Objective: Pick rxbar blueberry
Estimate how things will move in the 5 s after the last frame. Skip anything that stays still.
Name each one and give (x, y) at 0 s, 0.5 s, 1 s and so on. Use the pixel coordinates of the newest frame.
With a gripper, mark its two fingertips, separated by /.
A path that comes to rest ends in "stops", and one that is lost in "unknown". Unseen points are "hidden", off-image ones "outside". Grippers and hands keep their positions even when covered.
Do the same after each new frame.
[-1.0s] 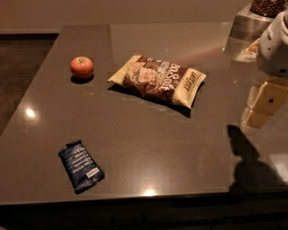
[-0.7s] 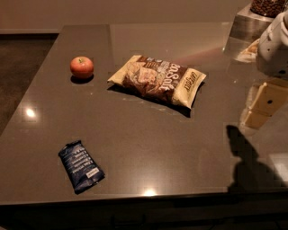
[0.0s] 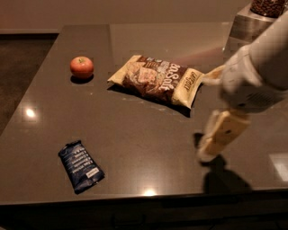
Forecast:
blue RXBAR snack bar: (81, 167) (81, 167) (81, 167) (81, 167) (81, 167) (81, 167) (81, 167) (81, 167) (81, 167) (82, 164) (82, 159)
robot gripper: (203, 159)/(202, 80) (167, 170)/(171, 91) (129, 177)/(141, 98) (101, 179)/(117, 98) (72, 181)/(94, 99) (69, 183)/(93, 111) (67, 188)/(92, 123) (65, 193)/(92, 135) (64, 194)/(90, 144) (72, 179)/(85, 153) (79, 167)/(83, 158)

